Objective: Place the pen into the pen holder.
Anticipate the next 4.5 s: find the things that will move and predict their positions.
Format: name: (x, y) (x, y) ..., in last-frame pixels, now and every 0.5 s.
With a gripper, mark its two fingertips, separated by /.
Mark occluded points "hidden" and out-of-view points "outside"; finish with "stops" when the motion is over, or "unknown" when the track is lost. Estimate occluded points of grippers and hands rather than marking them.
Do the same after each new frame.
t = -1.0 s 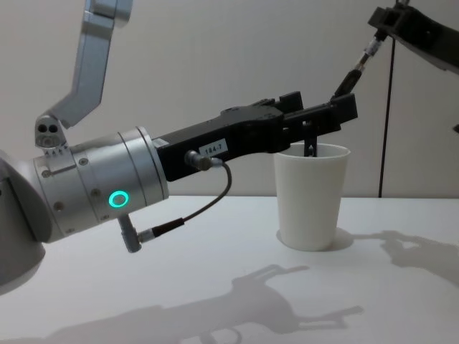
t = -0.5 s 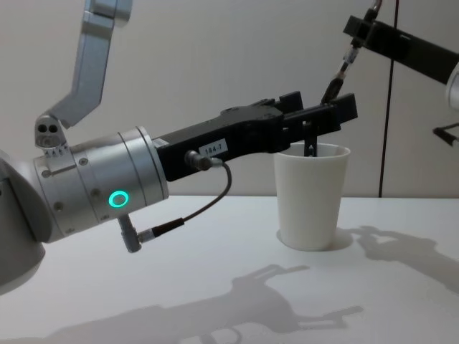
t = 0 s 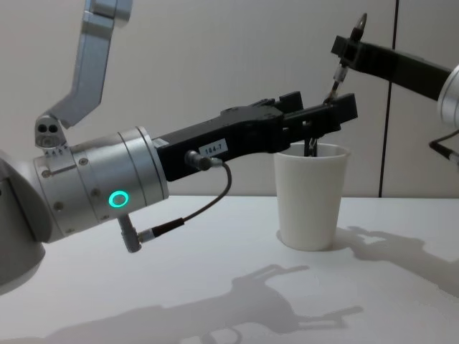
black pen with silver tip: (338, 80) (331, 118) (324, 157) (320, 180) stops
left gripper: (349, 106)/(296, 102) (349, 106)/(296, 102) (349, 106)/(296, 102) (349, 106)/(296, 102) (346, 110)/(292, 105) (338, 119)/(283, 113) (307, 146)/(250, 133) (271, 160)/(213, 143) (232, 164)/(172, 143) (209, 165)/(147, 141)
right gripper: (338, 45)/(349, 49) (328, 54)/(339, 58) (317, 62)/(329, 66) (316, 59)/(329, 63) (335, 50)/(359, 57) (349, 59)/(398, 71) (368, 110)/(430, 111) (390, 153)/(456, 146) (395, 159)/(458, 155) (397, 162)/(458, 158)

